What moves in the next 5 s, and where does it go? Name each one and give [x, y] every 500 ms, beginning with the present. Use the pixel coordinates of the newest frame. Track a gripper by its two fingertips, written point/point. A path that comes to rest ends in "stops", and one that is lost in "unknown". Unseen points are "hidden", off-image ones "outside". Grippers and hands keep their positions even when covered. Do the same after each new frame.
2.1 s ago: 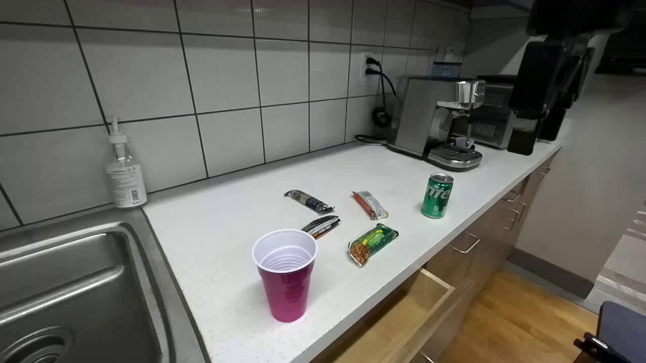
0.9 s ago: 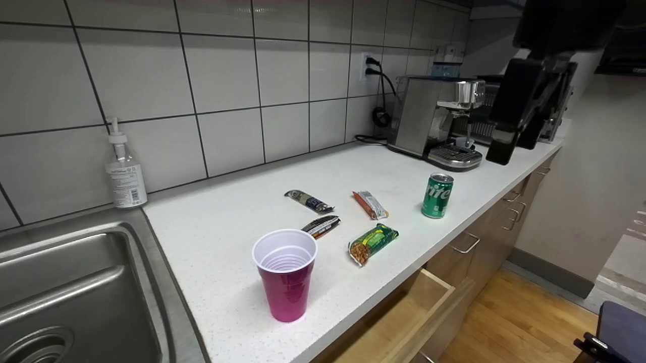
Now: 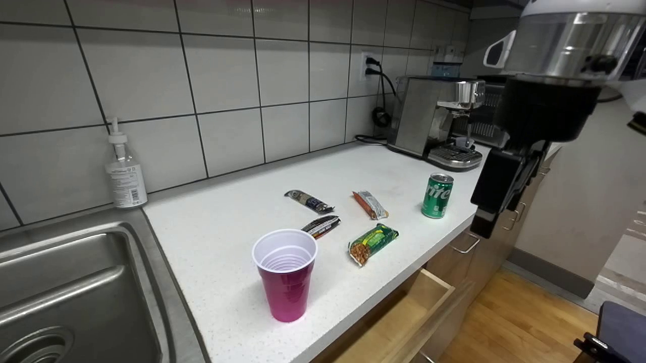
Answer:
gripper: [502, 207]/[481, 233] [488, 240]/[464, 270] [481, 268]/[455, 301] [470, 285]/[443, 318] [451, 296]/[423, 329] [432, 303]/[405, 336] [420, 308]/[391, 340] [413, 317]/[383, 349] stops

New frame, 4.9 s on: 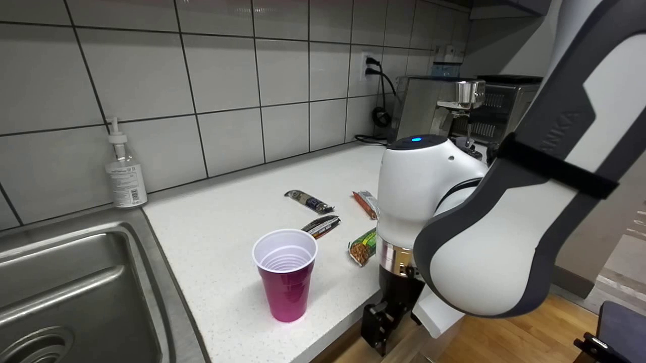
wooden drawer: [385, 322] [386, 322] [393, 325] [402, 328] [415, 332] [427, 337] stops
gripper: [413, 321]/[381, 350] [416, 325]/[382, 353] [423, 331]/[389, 360] [439, 344]/outside [459, 355]/outside outside outside [490, 359]/outside [474, 312]/[440, 343] [468, 282]/[431, 305] [460, 259]/[420, 276]

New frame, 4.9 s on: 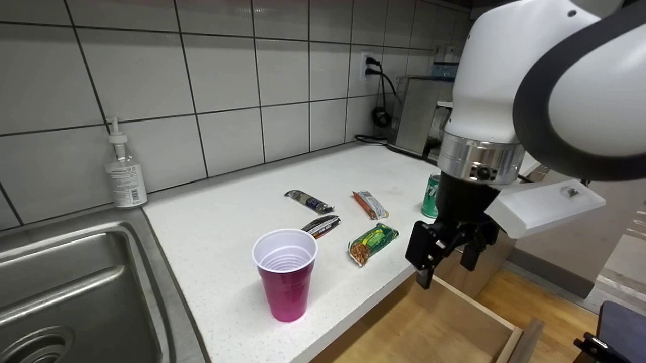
green granola bar: [372, 243] [372, 243] [372, 243] [372, 243] [372, 243] [372, 243] [372, 243] [371, 245] [369, 246] [378, 256] [401, 278]
gripper: [463, 267]/[425, 285] [448, 246]/[403, 254] [427, 242]/[378, 240] [417, 240]/[371, 231] [408, 243]/[365, 231] [398, 246]/[358, 234] [393, 249]/[356, 236] [382, 249]/[364, 243] [380, 250]/[364, 244] [385, 255]/[366, 249] [413, 281]/[390, 275]

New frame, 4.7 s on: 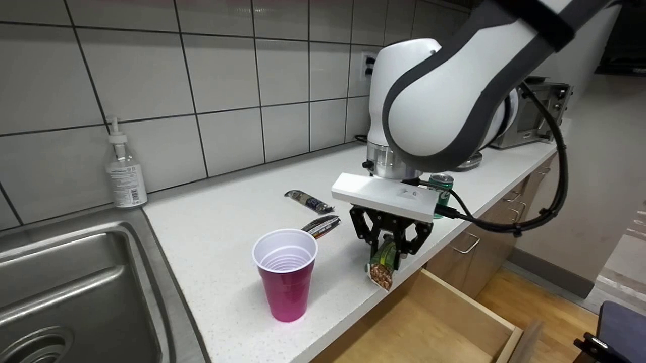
green granola bar: [385, 262] [414, 291] [444, 320] [455, 334] [452, 337] [449, 341] [440, 349] stops
gripper: [395, 265]/[375, 259] [432, 297]/[407, 291] [464, 325]/[438, 321] [468, 335]/[441, 332] [463, 339]/[437, 336] [461, 341]/[437, 337] [467, 341]/[431, 336] [464, 328]/[412, 320] [456, 312]/[403, 302] [437, 283]/[385, 270] [415, 263]/[365, 246]

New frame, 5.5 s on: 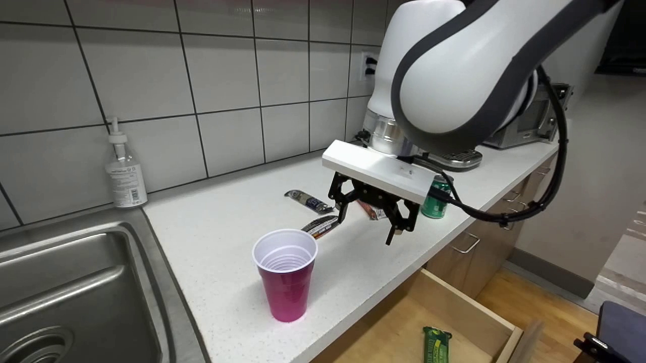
black and orange snack bar: [320, 228] [320, 228] [320, 228] [320, 228] [320, 228] [319, 228] [315, 229] [316, 236] [327, 248] [364, 266] [404, 291]
gripper: [387, 240]/[343, 222] [364, 235]/[324, 217] [348, 232]/[313, 214] [340, 234]/[307, 217] [336, 239]/[304, 223] [331, 242]/[306, 229] [319, 236]/[312, 233] [316, 240]/[311, 237] [331, 251]/[325, 248] [364, 261]/[356, 258] [412, 288]/[402, 285]

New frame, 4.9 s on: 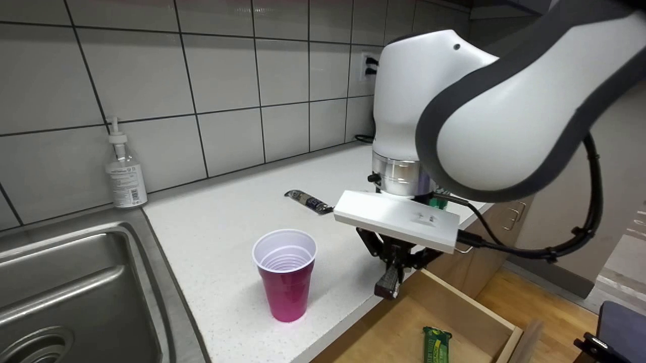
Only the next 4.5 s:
black and orange snack bar: [391, 279] [442, 322] [468, 350] [471, 358] [471, 362] stops
gripper: [399, 278]/[390, 275] [448, 317]/[437, 315] [474, 340]/[463, 338] [477, 350]/[466, 348] [487, 358]/[460, 353] [501, 353]/[440, 341] [489, 335]/[427, 321] [478, 316]/[418, 298] [453, 285]/[399, 264] [429, 256]/[379, 238]

